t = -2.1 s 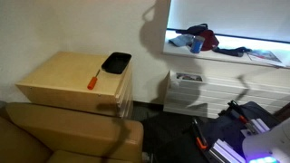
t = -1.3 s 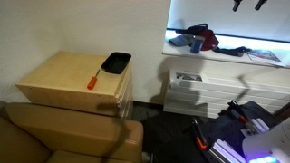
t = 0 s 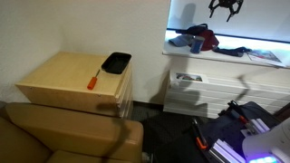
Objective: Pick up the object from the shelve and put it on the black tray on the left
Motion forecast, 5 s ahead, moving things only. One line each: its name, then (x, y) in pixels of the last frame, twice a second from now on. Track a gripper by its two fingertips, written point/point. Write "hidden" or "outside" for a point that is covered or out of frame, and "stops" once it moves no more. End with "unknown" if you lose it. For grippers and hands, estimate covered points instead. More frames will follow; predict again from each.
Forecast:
blue can: (197, 45) (197, 45) (197, 45) (197, 45) (197, 45) (197, 45) (197, 45) (197, 45) (197, 45) (198, 45) (205, 39)
gripper: (227, 21)/(212, 18) (216, 30)/(204, 25) (207, 40)/(199, 34) (202, 42)/(196, 36) (201, 43)/(197, 37) (201, 46)/(196, 40) (200, 47)/(195, 42) (200, 47)/(195, 42) (201, 46)/(196, 42) (202, 46)/(197, 42) (218, 36)/(209, 34)

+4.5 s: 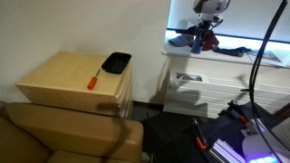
blue can: (198, 45) (206, 39) (214, 33) (214, 30) (195, 36) (157, 37) (144, 38) (128, 51) (121, 52) (118, 56) (116, 60)
gripper: (202, 46)/(197, 42) (220, 35)/(210, 33) (230, 29)/(216, 29) (225, 27)/(209, 26) (205, 35)/(190, 35) (159, 32)/(144, 32) (155, 35)/(141, 36) (133, 48)/(120, 50) (128, 49)/(115, 51) (124, 54)/(112, 55) (123, 57)/(111, 58)

